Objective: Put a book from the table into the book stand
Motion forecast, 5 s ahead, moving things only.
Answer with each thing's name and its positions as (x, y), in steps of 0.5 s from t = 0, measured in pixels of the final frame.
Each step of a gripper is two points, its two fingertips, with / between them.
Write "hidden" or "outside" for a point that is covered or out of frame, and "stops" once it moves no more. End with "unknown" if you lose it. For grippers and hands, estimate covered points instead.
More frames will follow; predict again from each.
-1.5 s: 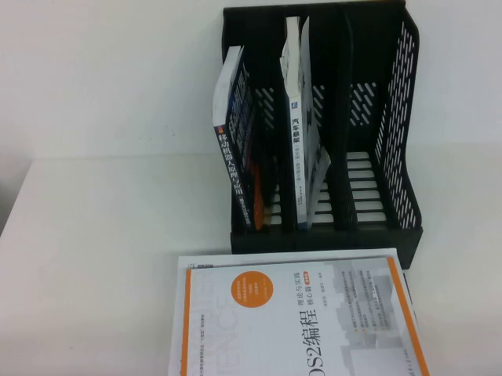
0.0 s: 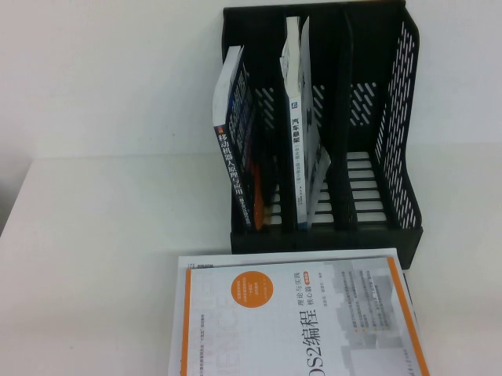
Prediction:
white and orange ROS2 book: (302, 337) (302, 337) (302, 337) (302, 337) (302, 337) (302, 337) (302, 337) (302, 337) (283, 338) (276, 331) (271, 332)
robot's left gripper: outside outside outside (60, 358)/(60, 358) (75, 342)/(75, 342) (110, 329)/(110, 329) (112, 308)/(112, 308) (114, 297)/(114, 297) (113, 293)/(113, 293) (100, 293)/(100, 293) (107, 302)/(114, 293)
robot's right gripper: outside outside outside outside (481, 322)/(481, 322) (429, 331)/(429, 331) (424, 335)/(425, 335) (421, 338)/(421, 338) (402, 341)/(402, 341) (394, 323)/(394, 323) (385, 324)/(385, 324)

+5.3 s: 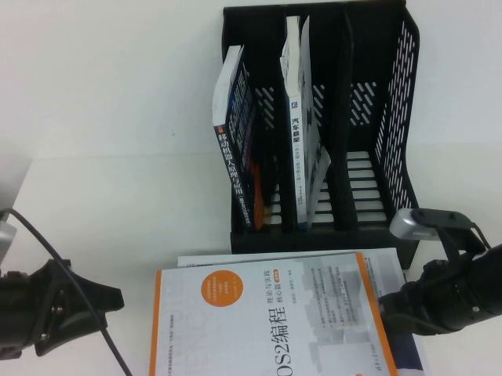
white and orange ROS2 book: (269, 334) (254, 335) (253, 335) (245, 335) (228, 336) (224, 334) (202, 324) (172, 301) (248, 184) (312, 83) (333, 76)
robot's left gripper: (111, 316)/(125, 299) (119, 340)/(139, 309) (132, 339)/(148, 306) (144, 339)/(156, 307) (153, 342)/(165, 310) (167, 332)/(169, 326) (146, 310)/(149, 304) (124, 267)/(128, 262) (162, 169)/(167, 165) (278, 12)/(286, 5) (280, 10)/(287, 4)
robot's right gripper: (383, 325)/(383, 325) (369, 325)/(369, 325) (368, 325)/(368, 325) (364, 325)/(364, 325) (340, 328)/(340, 328) (340, 328)/(340, 328) (345, 329)/(345, 329) (431, 289)/(432, 289) (483, 277)/(483, 277) outside outside

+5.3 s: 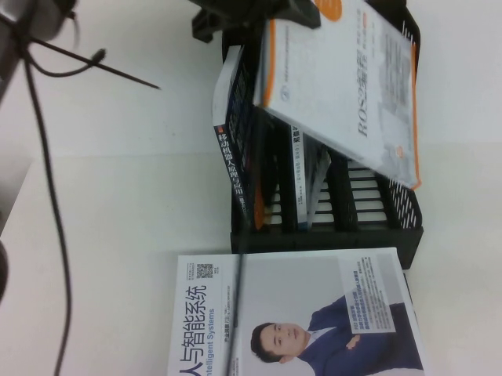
white and orange ROS2 book: (341, 82) (329, 101) (336, 109) (342, 122) (346, 132) (347, 137) (348, 139) (349, 140) (350, 142) (357, 135) (363, 129)
robot's left gripper: (307, 29)/(315, 23) (301, 49)/(309, 44) (318, 73)/(326, 69) (326, 89)/(335, 85) (324, 95)/(332, 91) (311, 87)/(340, 74) (318, 61)/(352, 49) (311, 54)/(346, 44) (310, 42)/(345, 32) (309, 35)/(345, 24) outside
robot's right gripper: outside outside outside outside outside outside outside (351, 280)/(370, 256) (353, 260)/(381, 233) (327, 238)/(355, 216) (359, 197)/(374, 190)

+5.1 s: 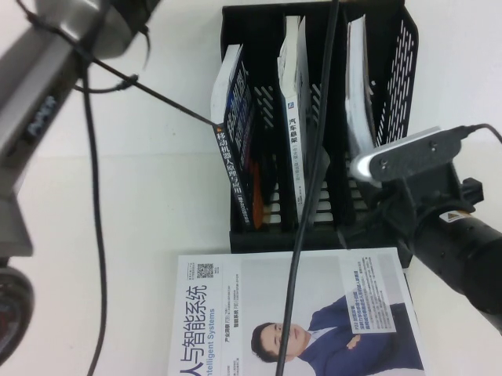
white and orange ROS2 book: (365, 128) (369, 120) (371, 116) (379, 115) (388, 114) stops
robot's right gripper: (365, 191)/(379, 186) (365, 160)/(377, 159) (353, 158)/(380, 154) (462, 68)/(489, 63) outside (386, 233)/(386, 233) (391, 238)/(391, 238) (397, 234)/(397, 234) (451, 97)/(451, 97) (460, 102)/(461, 102) outside

